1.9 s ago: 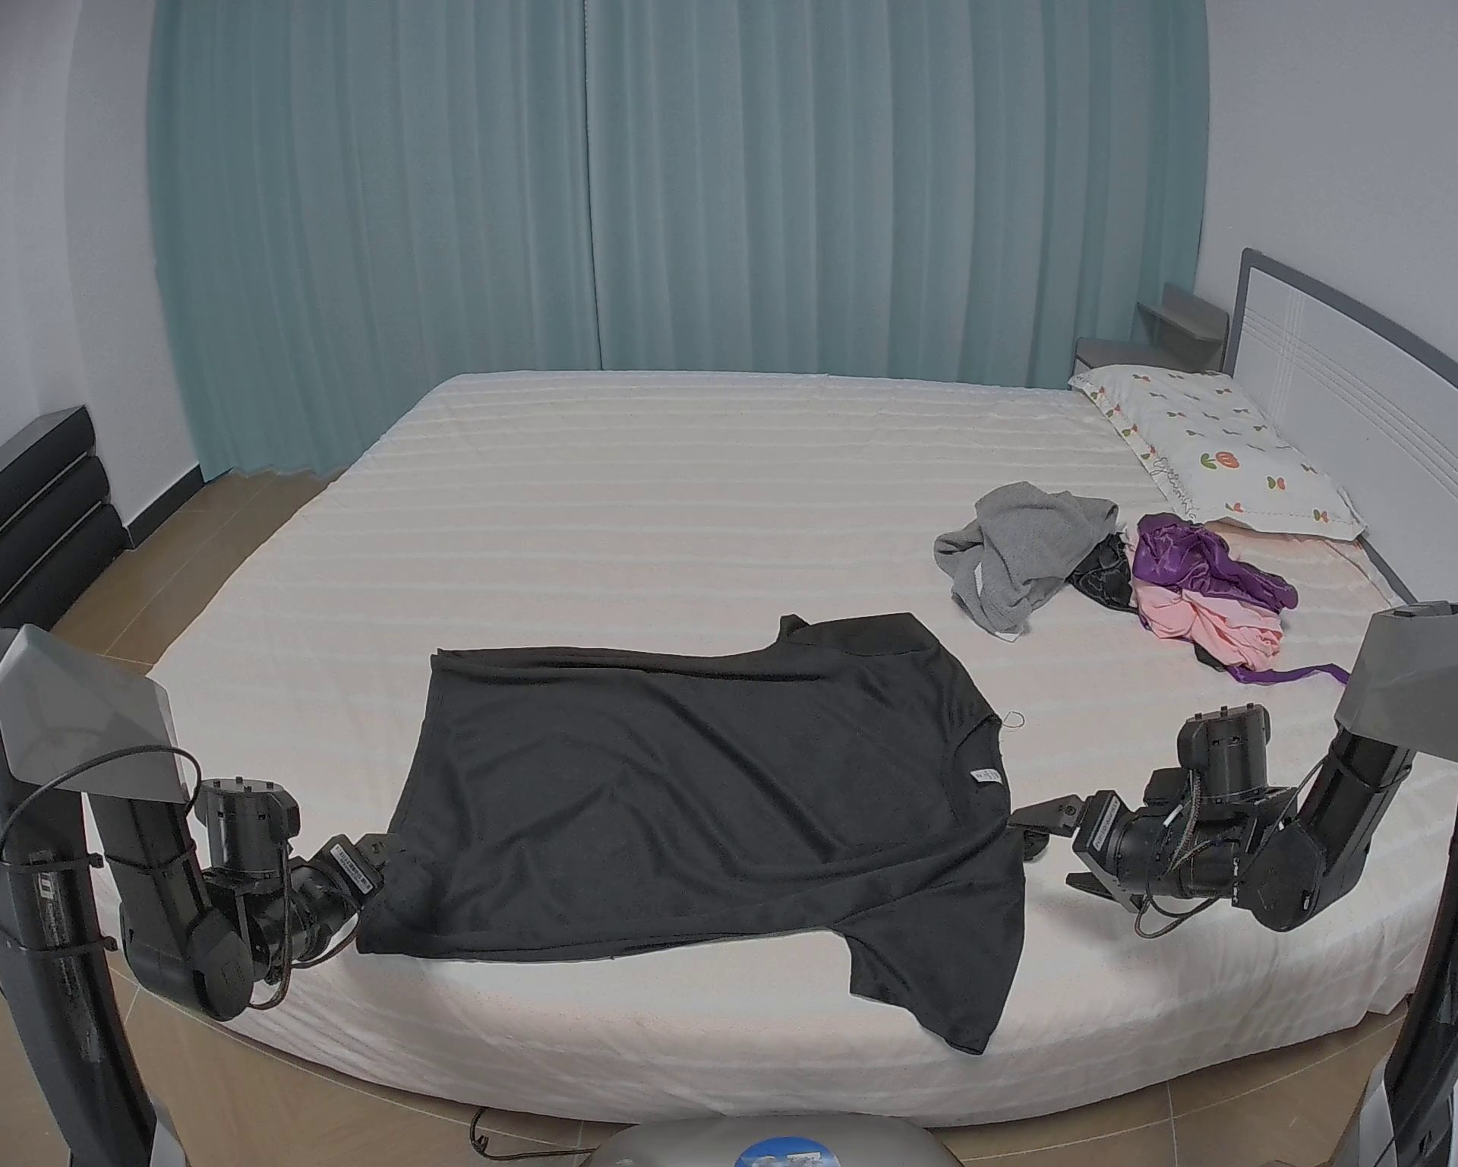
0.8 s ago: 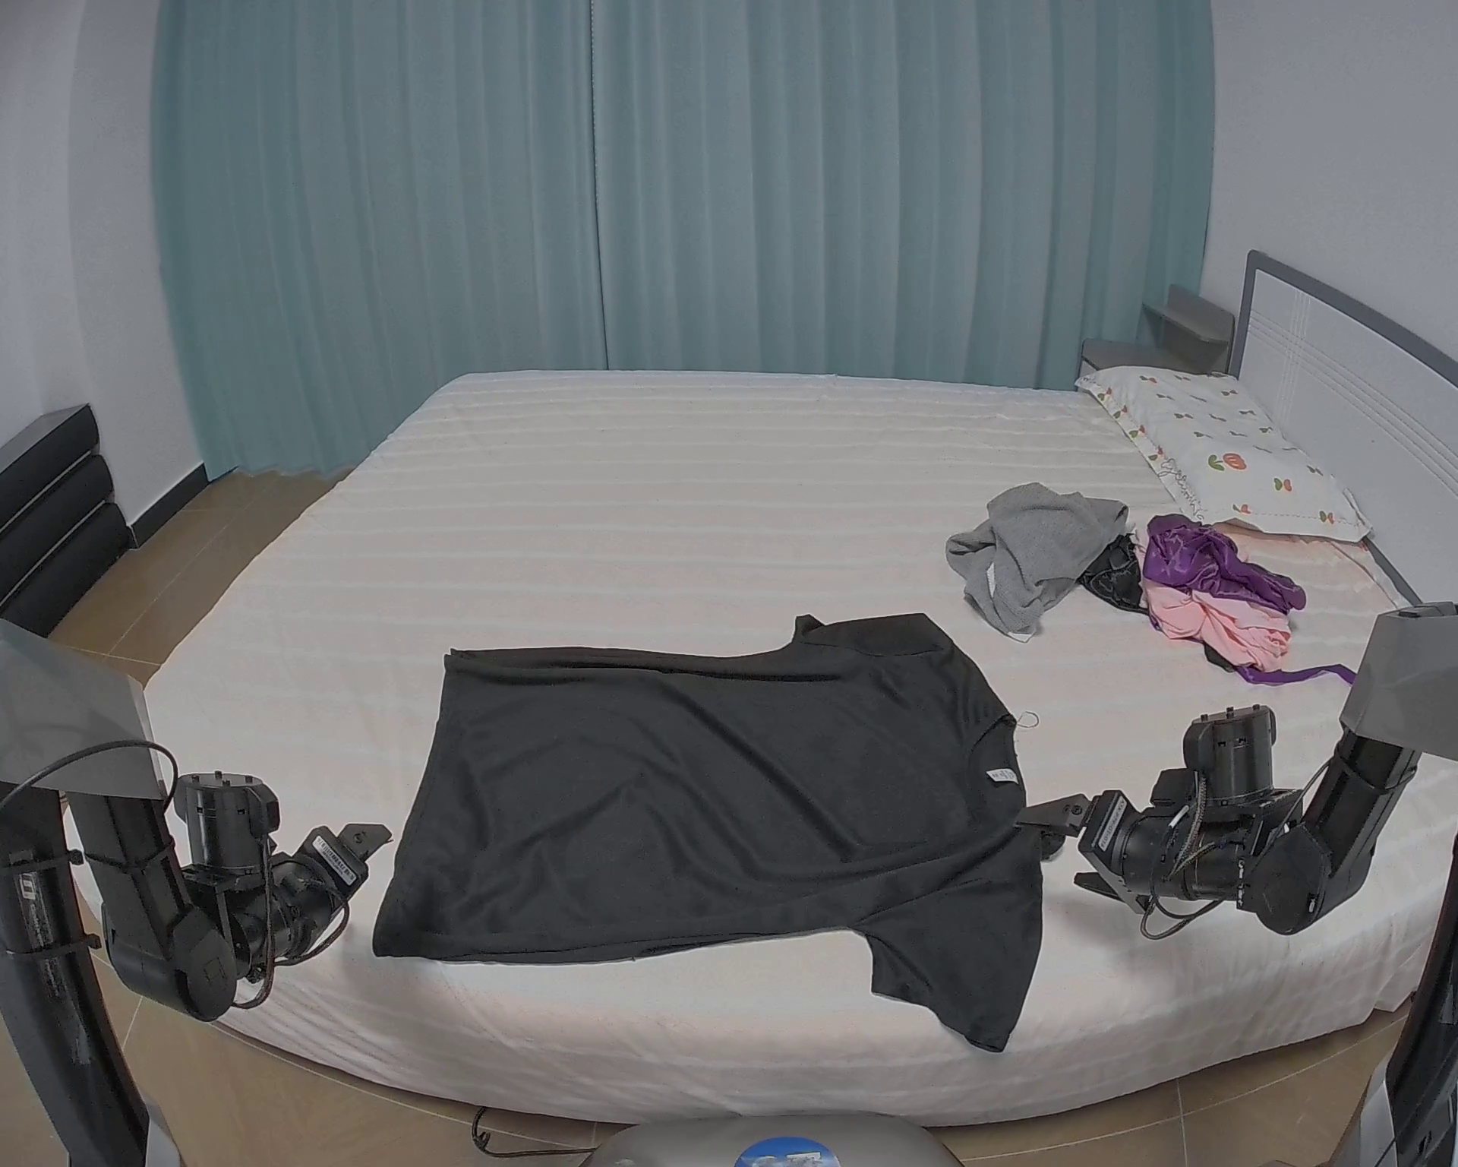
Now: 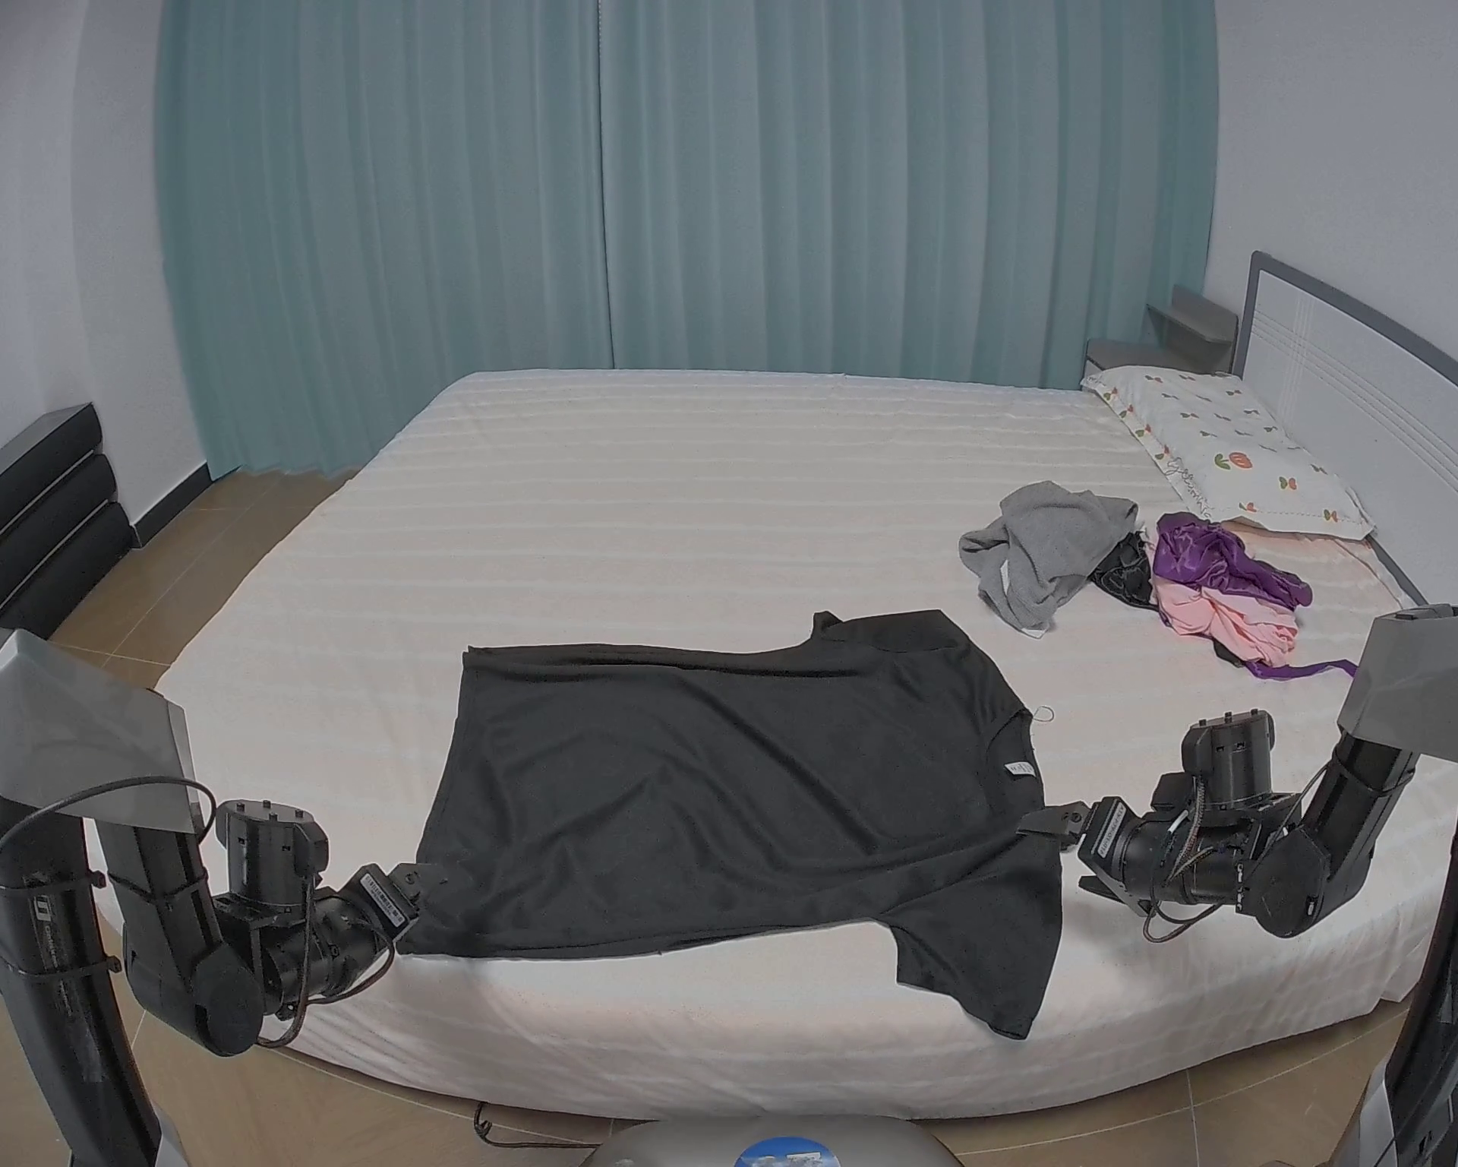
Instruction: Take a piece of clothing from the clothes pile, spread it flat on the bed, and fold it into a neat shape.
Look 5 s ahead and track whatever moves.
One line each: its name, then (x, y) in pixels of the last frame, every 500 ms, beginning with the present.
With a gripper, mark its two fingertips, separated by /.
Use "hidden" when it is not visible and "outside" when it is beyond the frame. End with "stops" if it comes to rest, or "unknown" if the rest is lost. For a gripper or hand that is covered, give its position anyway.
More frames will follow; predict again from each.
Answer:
black T-shirt: (765, 800) (761, 775) (761, 773) (760, 772) (756, 768) (752, 768) (754, 774) (761, 787) stops
robot's left gripper: (376, 939)/(440, 877) (382, 939)/(449, 881) (406, 912)/(477, 859) (418, 886)/(423, 882) (383, 833)/(387, 829) (368, 816)/(373, 811) (368, 819)/(373, 814) (373, 840)/(378, 836) (390, 858)/(396, 854) (389, 860)/(395, 856) (377, 873)/(383, 870)
robot's right gripper: (1024, 827)/(1083, 881) (1021, 829)/(1080, 883) (1019, 827)/(1079, 881) (1010, 854)/(1075, 899) (1003, 823)/(1070, 867) (964, 857)/(1035, 886) (1006, 908)/(1010, 909) (1063, 947)/(1067, 948) (1021, 914)/(1086, 932) (1017, 872)/(1069, 888) (1070, 839)/(1073, 841)

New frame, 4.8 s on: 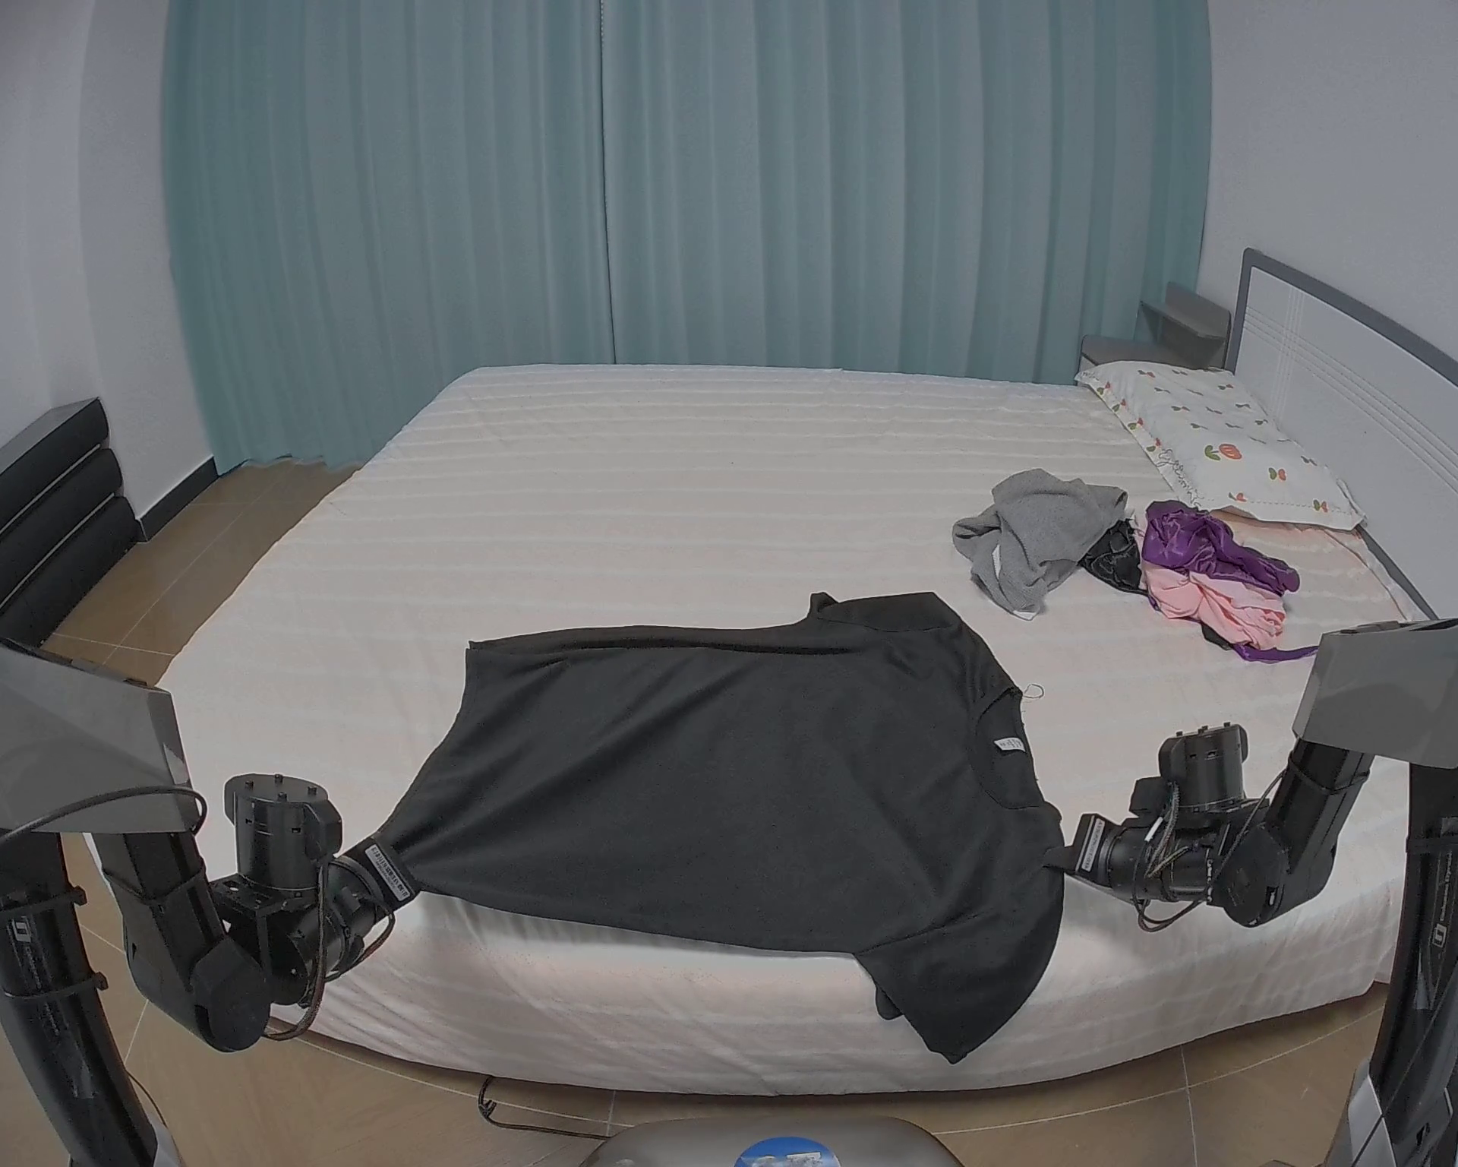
black T-shirt: (763, 795) (762, 796) (762, 797) (761, 798) (757, 802) (756, 802) (763, 802) (797, 811) (800, 859) stops
robot's left gripper: (382, 866)/(387, 863) (375, 885)/(381, 882) (386, 903)/(392, 900) (397, 924)/(403, 921) (357, 917)/(433, 868) (341, 888)/(406, 826) (339, 884)/(403, 821) (343, 885)/(408, 822) (354, 875)/(417, 810) (394, 814)/(454, 746) (420, 793)/(479, 729)
robot's right gripper: (1050, 860)/(1053, 862) (1079, 818)/(1082, 820) (1058, 825)/(1062, 826) (1046, 836)/(1065, 846) (1031, 799)/(1090, 851) (1040, 788)/(1094, 848) (1044, 787)/(1099, 847) (1049, 768)/(1101, 833) stops

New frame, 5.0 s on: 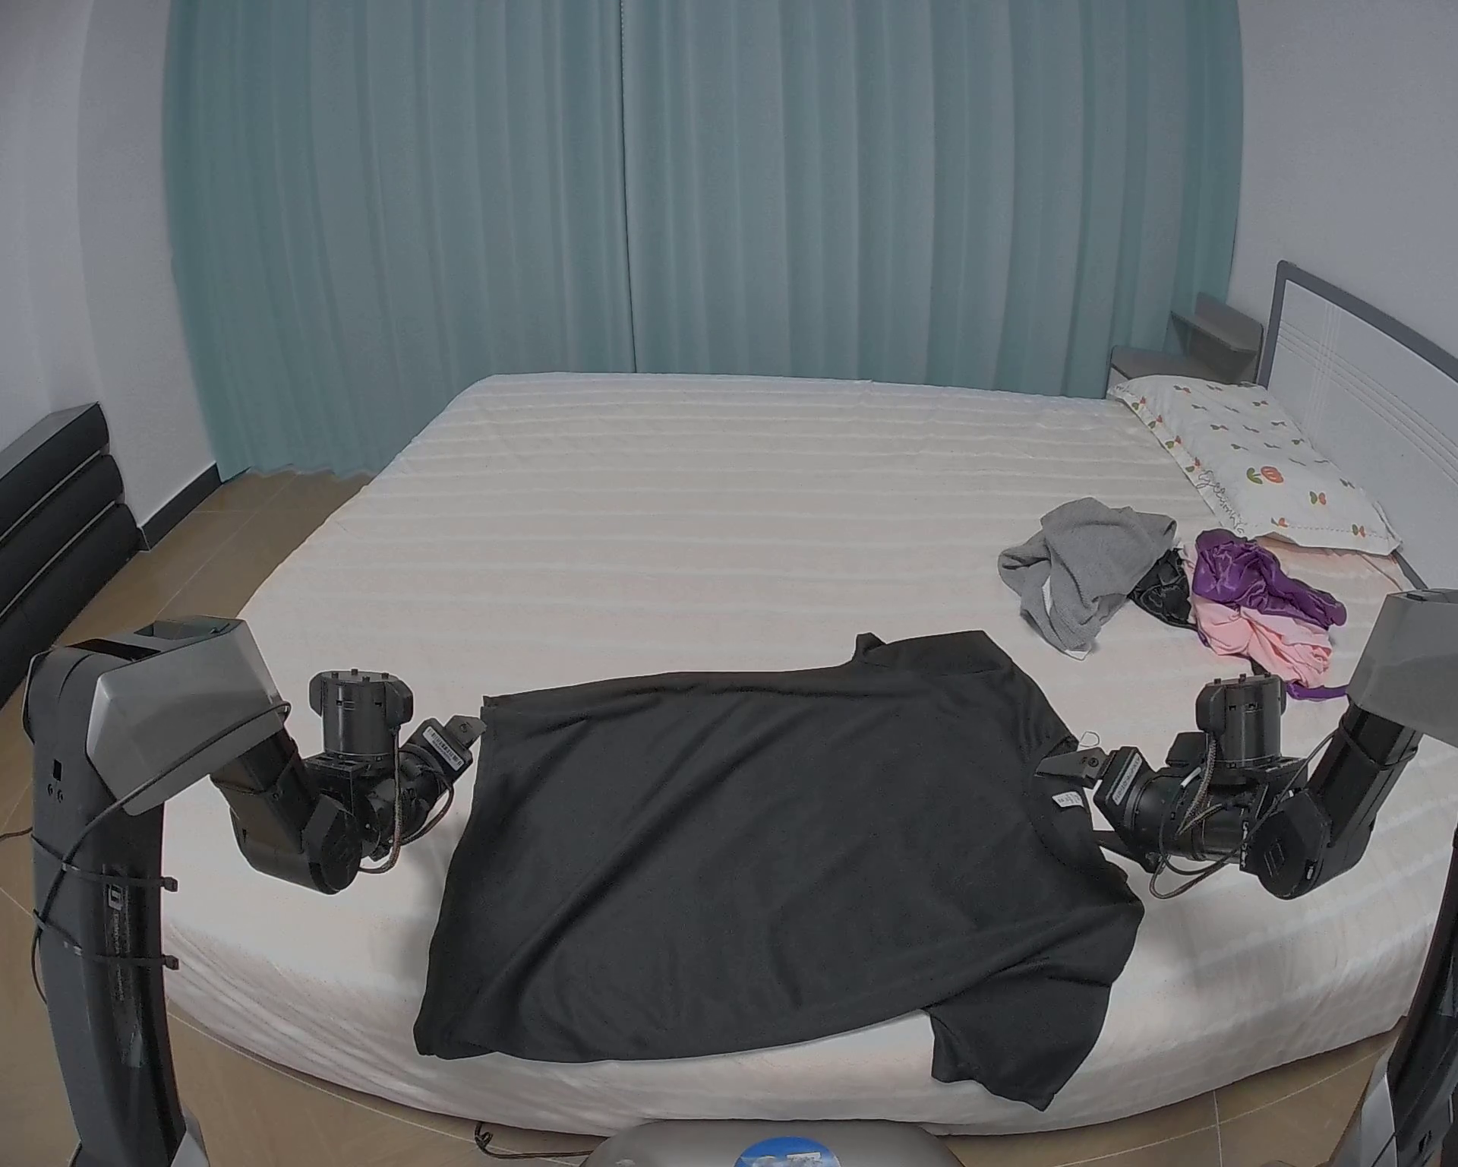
black T-shirt: (800, 866) (801, 893) (802, 909) (800, 907) (791, 896) (791, 894) (789, 890) (785, 881) stops
robot's left gripper: (420, 793)/(479, 729) (429, 774)/(487, 710) (457, 763)/(516, 703) (481, 703)/(485, 700) (461, 660)/(465, 656) (459, 659)/(462, 655) (457, 661)/(460, 658) (451, 662)/(454, 659) (442, 650)/(445, 646) (441, 640)/(444, 636) (458, 667)/(467, 658)
robot's right gripper: (1041, 772)/(1094, 836) (1037, 777)/(1090, 841) (1035, 779)/(1088, 842) (1028, 738)/(1080, 801) (1000, 659)/(1056, 717) (983, 671)/(1044, 713) (977, 673)/(1040, 709) (992, 684)/(1014, 697) (1020, 646)/(1023, 648) (1031, 607)/(1034, 610) (1022, 653)/(1025, 655)

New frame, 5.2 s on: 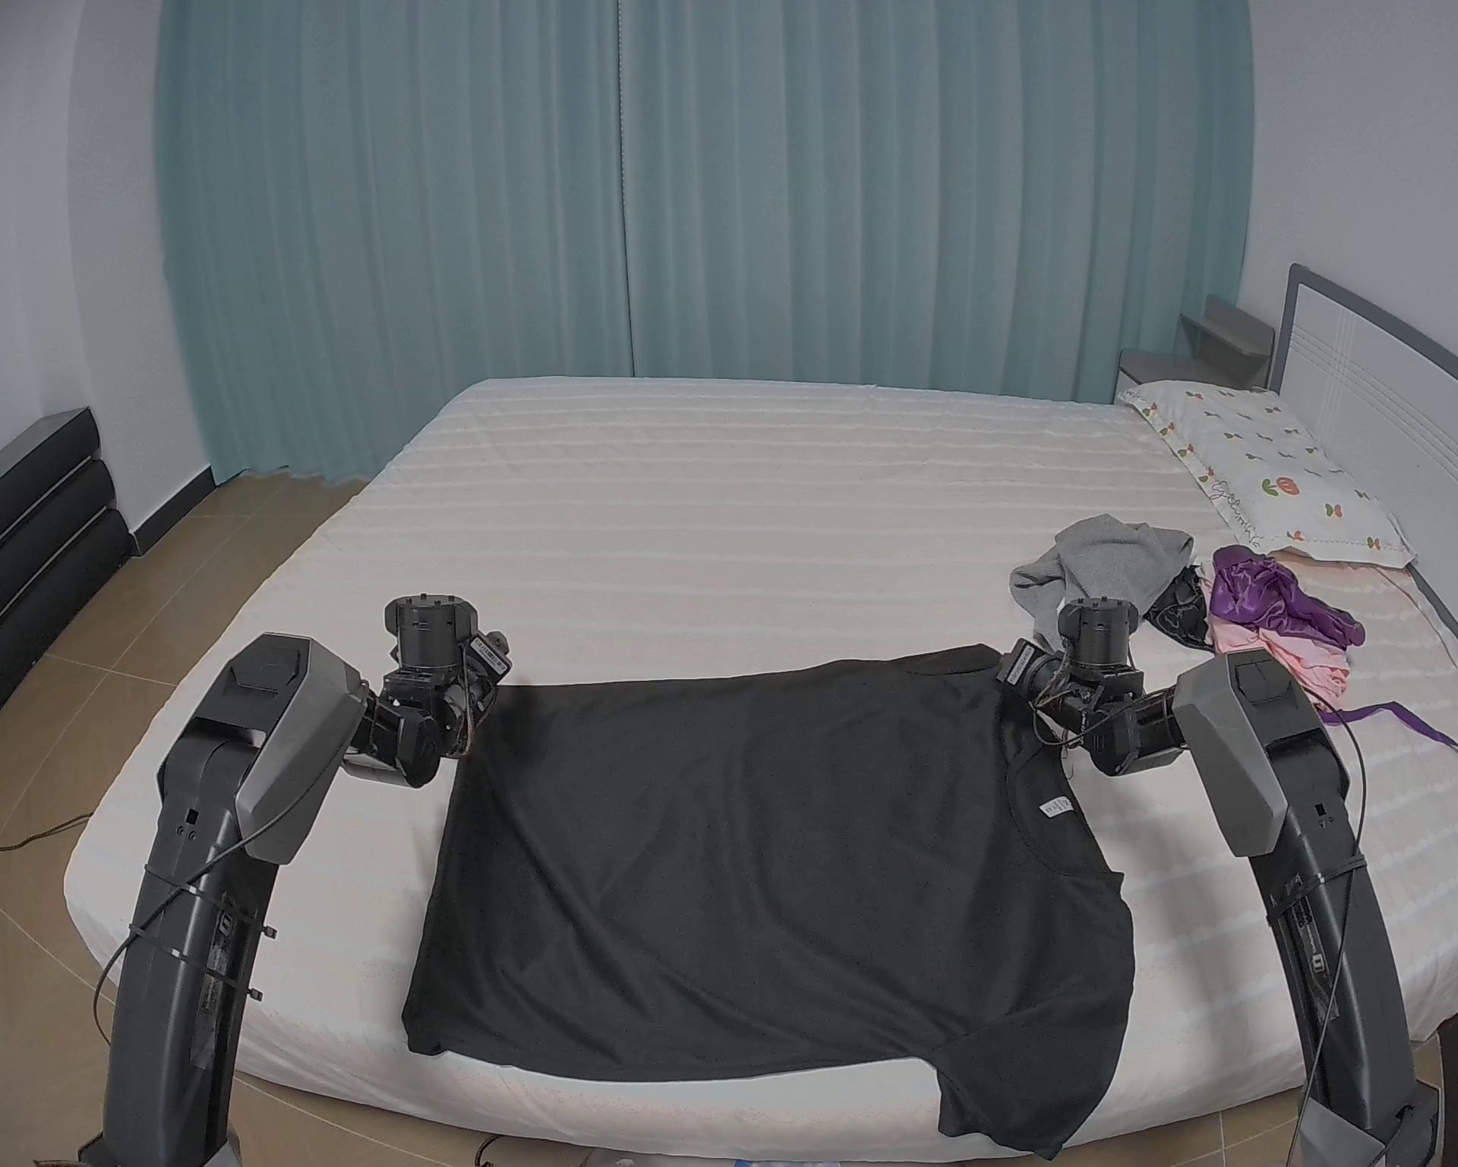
black T-shirt: (779, 880) (779, 880) (779, 877) (779, 859) (779, 825) (770, 814) (759, 818) stops
robot's left gripper: (449, 691)/(495, 643) (408, 722)/(463, 662) (375, 801)/(434, 733) (379, 924)/(438, 855) (382, 929)/(437, 855) (388, 919)/(450, 854) (390, 956)/(466, 916) (421, 941)/(436, 934) (409, 955)/(413, 952) stops
robot's right gripper: (1010, 661)/(1028, 672) (1015, 644)/(1072, 692) (1043, 724)/(1100, 780) (1052, 808)/(1100, 875) (1051, 821)/(1099, 889) (1038, 837)/(1088, 902) (1030, 841)/(1081, 905) (1029, 840)/(1080, 904) (1028, 852)/(1082, 912) (1026, 874)/(1088, 923) (1042, 876)/(1065, 894)

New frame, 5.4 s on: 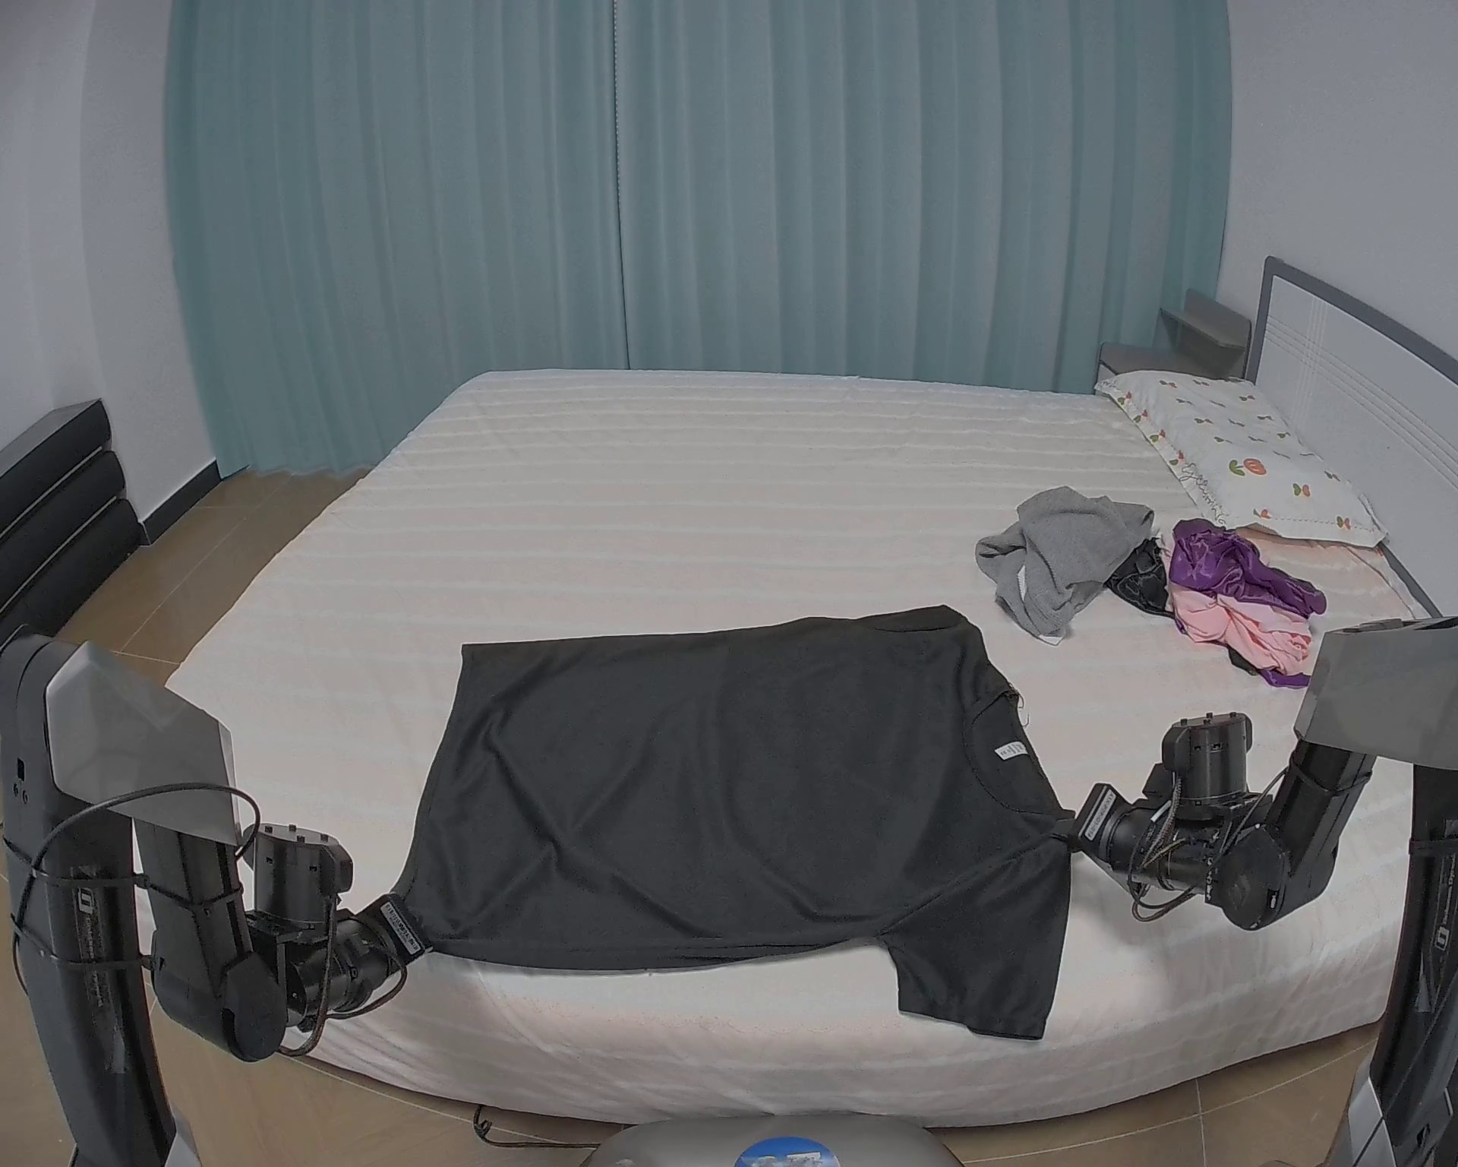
black T-shirt: (754, 807) (754, 807) (754, 807) (754, 807) (754, 807) (757, 813) (759, 825) (760, 842) (760, 857) (758, 868) (757, 880)
robot's left gripper: (408, 935)/(412, 931) (408, 937)/(413, 934) (407, 938)/(412, 935) (407, 937)/(412, 934) (406, 939)/(411, 936) (397, 939)/(402, 936) (377, 954)/(382, 952) (367, 970)/(372, 968) (367, 995)/(372, 994) (358, 1029)/(364, 1029) (352, 1016)/(357, 1015)
robot's right gripper: (1058, 831)/(1061, 833) (1036, 825)/(1094, 867) (1010, 901)/(1077, 930) (992, 921)/(1060, 947) (1039, 941)/(1043, 942) (1081, 959)/(1085, 961) (1102, 980)/(1105, 980) (1107, 1018)/(1110, 1019) (1122, 1042)/(1126, 1041) (1135, 1053)/(1139, 1052) (1139, 1044)/(1143, 1044)

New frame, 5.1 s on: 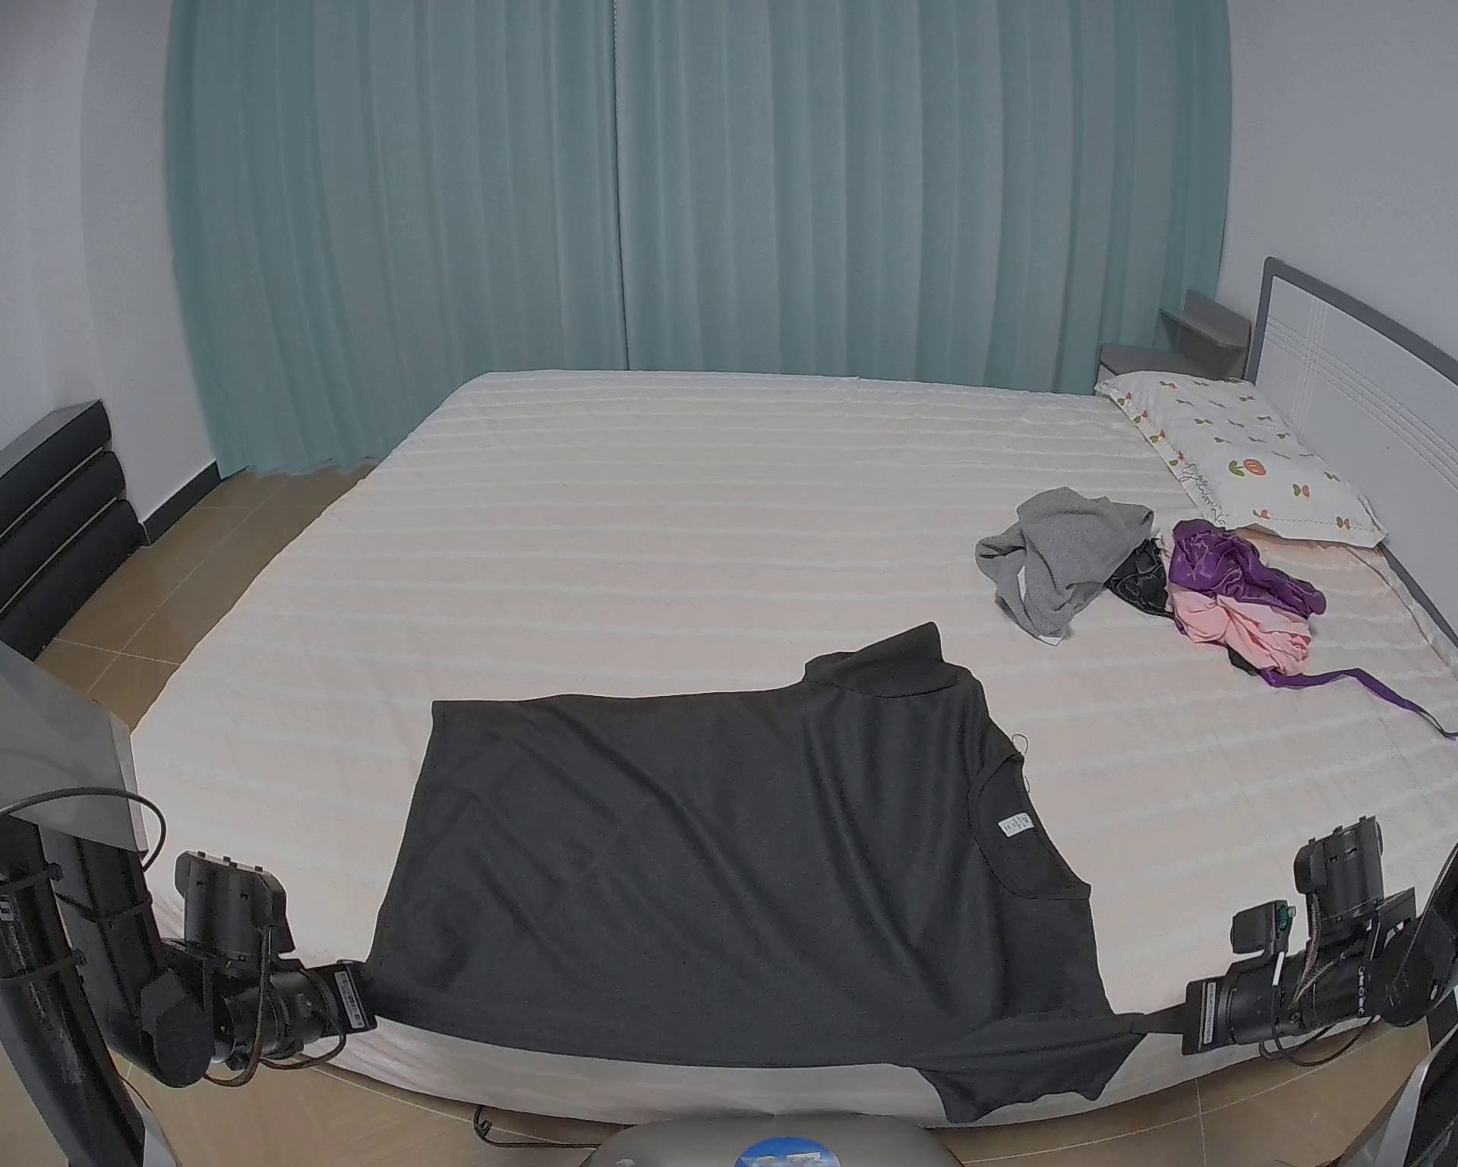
black T-shirt: (756, 882) (750, 857) (745, 837) (745, 837) (745, 837) (745, 837) (745, 837) (743, 853) (740, 873) stops
robot's left gripper: (350, 997)/(356, 996) (342, 896)/(347, 894) (334, 916)/(340, 914) (354, 891)/(359, 888) (368, 873)/(373, 870) (390, 868)/(395, 865) (376, 887)/(434, 845) (352, 880)/(416, 817) (364, 884)/(419, 813) (365, 923)/(430, 867) (383, 917)/(423, 883)
robot's right gripper: (1139, 1027)/(1143, 1026) (1134, 916)/(1138, 916) (1139, 940)/(1143, 941) (1120, 884)/(1124, 884) (1093, 852)/(1097, 853) (1071, 826)/(1075, 826) (1031, 836)/(1078, 850) (1017, 813)/(1077, 862) (1021, 821)/(1075, 874) (1018, 829)/(1073, 880) (1015, 834)/(1071, 885)

